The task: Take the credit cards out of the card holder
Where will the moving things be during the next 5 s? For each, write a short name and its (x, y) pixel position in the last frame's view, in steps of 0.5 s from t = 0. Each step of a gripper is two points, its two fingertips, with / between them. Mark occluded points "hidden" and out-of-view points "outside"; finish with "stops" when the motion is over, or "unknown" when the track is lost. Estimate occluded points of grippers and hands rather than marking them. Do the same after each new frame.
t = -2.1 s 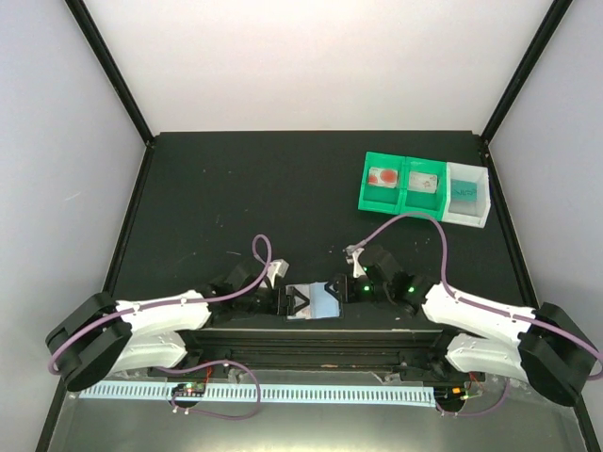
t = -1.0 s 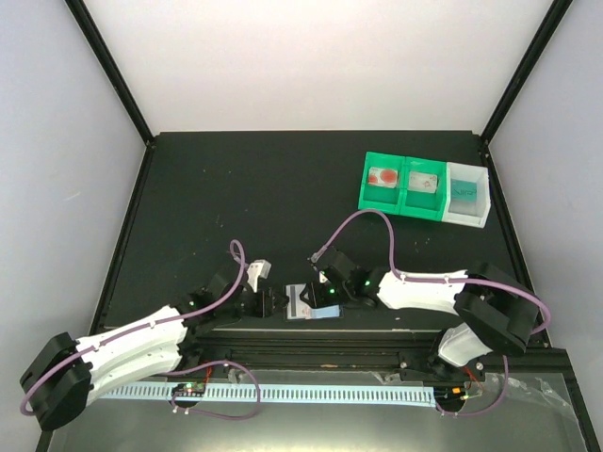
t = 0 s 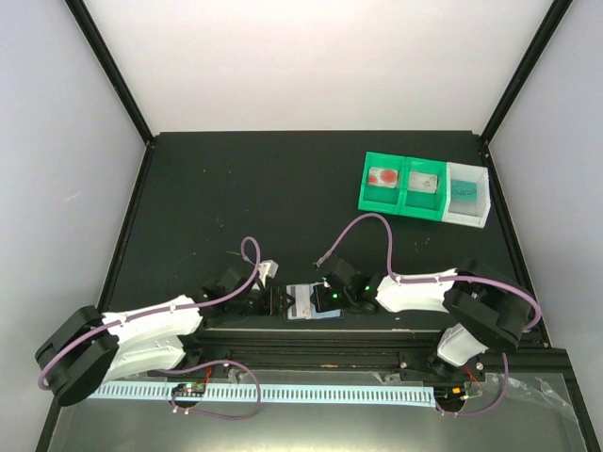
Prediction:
left gripper: (295, 300)/(292, 301) (289, 304)/(286, 305) (297, 307)/(294, 307) (302, 304)/(299, 305) (301, 296)/(298, 298) (304, 294)/(301, 296) (315, 296)/(312, 297) (305, 295)/(302, 296) (286, 298)/(284, 300) (288, 304)/(285, 305) (296, 309)/(292, 310)

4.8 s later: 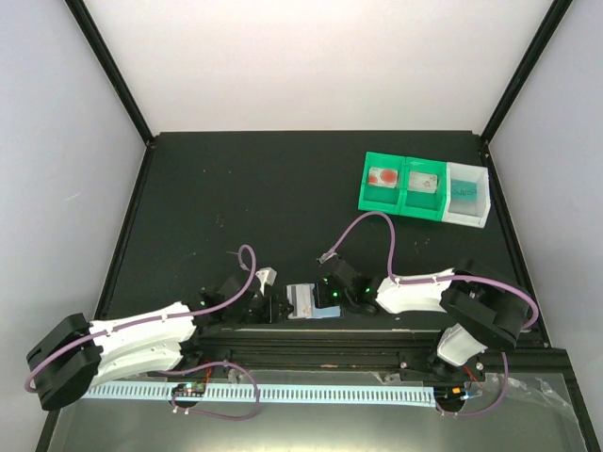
white card with pink pattern: (301, 300) (301, 300) (301, 299) (301, 299) (301, 298) (298, 296) (296, 294) (300, 293) (308, 295) (312, 295) (316, 295)
left gripper: (294, 308)/(290, 309) (300, 312)/(296, 312) (304, 310)/(300, 311) (303, 308)/(300, 309) (300, 307)/(297, 308) (295, 305)/(292, 306) (296, 303)/(293, 304) (306, 301)/(304, 302) (314, 299)/(311, 300) (311, 297)/(308, 298) (304, 295)/(301, 297)
right gripper: (313, 293)/(315, 296) (313, 293)/(315, 296) (313, 293)/(315, 296) (313, 293)/(315, 296) (313, 292)/(315, 295) (316, 292)/(317, 295) (322, 293)/(324, 296) (325, 294)/(327, 297) (327, 291)/(329, 295) (323, 290)/(325, 294) (316, 289)/(318, 293)

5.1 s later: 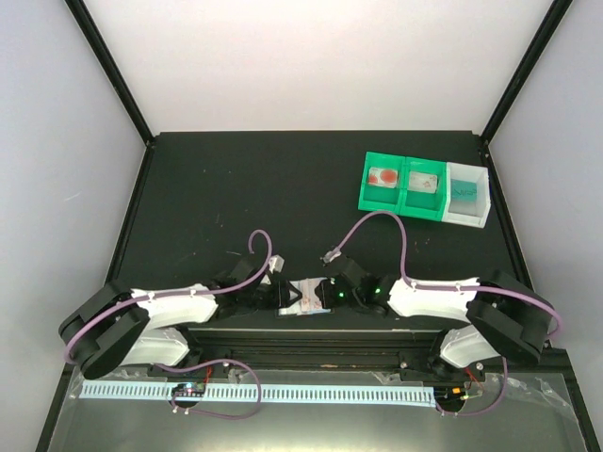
white card with pink pattern: (317, 295) (316, 295) (316, 295) (314, 295) (302, 294) (292, 287) (287, 276) (288, 269) (291, 269) (295, 297) (296, 318)
left gripper: (302, 295)/(300, 297) (304, 293)/(301, 295) (305, 292)/(303, 294) (300, 293)/(299, 295) (294, 292)/(293, 294) (285, 286)/(284, 288) (278, 277)/(277, 279) (278, 272)/(277, 274) (280, 273)/(279, 275) (283, 288)/(282, 290) (288, 304)/(287, 305)
right gripper: (315, 289)/(317, 293) (316, 286)/(318, 292) (316, 287)/(318, 293) (316, 287)/(318, 293) (317, 288)/(318, 292) (318, 288)/(320, 291) (304, 286)/(307, 289) (294, 284)/(299, 287) (293, 279)/(299, 284) (302, 304)/(306, 304) (305, 322)/(308, 320)

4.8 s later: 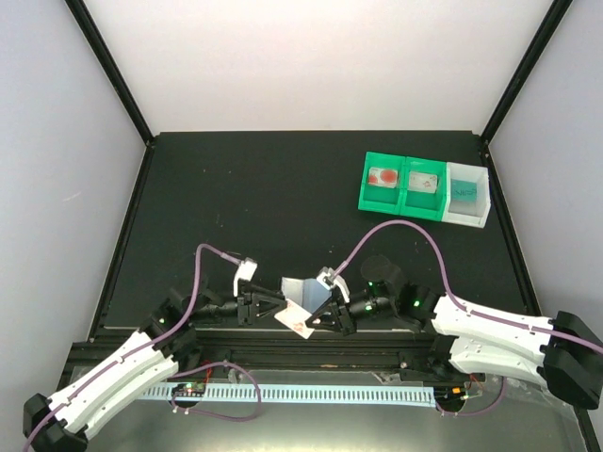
white card with pink pattern: (296, 318) (297, 318) (292, 290) (285, 279) (284, 277) (284, 276) (287, 273) (303, 260) (336, 224) (396, 197) (433, 178)
left gripper: (287, 303)/(286, 305) (288, 304)/(287, 306) (278, 282)/(277, 283) (271, 273)/(270, 275) (270, 272)/(269, 274) (269, 270)/(268, 272) (270, 270)/(269, 273) (274, 274)/(273, 281) (280, 280)/(279, 291) (286, 281)/(283, 291) (286, 283)/(283, 293)
right gripper: (305, 323)/(308, 320) (303, 321)/(307, 319) (302, 304)/(305, 303) (302, 289)/(305, 292) (301, 285)/(303, 287) (301, 283)/(302, 285) (304, 281)/(305, 283) (318, 269)/(319, 270) (346, 233)/(347, 235) (402, 206)/(403, 208) (435, 188)/(436, 190)

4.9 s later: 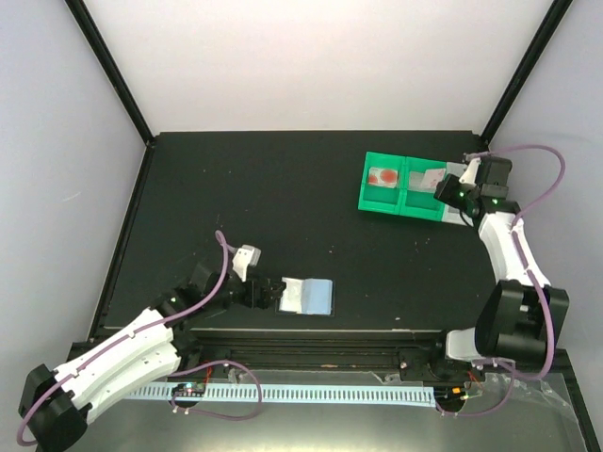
white card with pink pattern: (433, 179) (432, 174) (425, 173) (422, 173) (422, 174) (422, 175) (423, 177) (423, 180) (423, 181) hidden (423, 182)
left gripper: (286, 283)/(283, 293) (285, 280)/(283, 291) (286, 279)/(283, 292) (287, 279)/(283, 293) (287, 279)/(283, 293) (287, 279)/(283, 293) (287, 279)/(283, 293) (287, 280)/(283, 294) (287, 280)/(283, 294) (284, 276)/(282, 294) (277, 257)/(272, 276)
right gripper: (435, 189)/(436, 191) (432, 183)/(433, 185) (428, 175)/(429, 177) (427, 172)/(428, 174) (428, 171)/(429, 174) (430, 170)/(431, 173) (424, 171)/(426, 174) (418, 171)/(420, 175) (418, 173)/(421, 178) (397, 186)/(401, 191) (365, 205)/(370, 213)

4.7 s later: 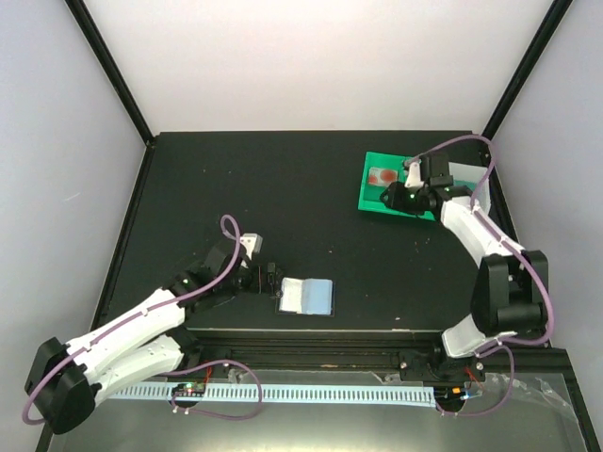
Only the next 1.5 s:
left gripper: (283, 272)/(282, 294) (270, 249)/(264, 267) (254, 251)/(248, 269) (254, 263)/(249, 279)
right gripper: (380, 196)/(383, 201) (361, 215)/(368, 225) (378, 241)/(385, 257) (382, 259)/(388, 275)

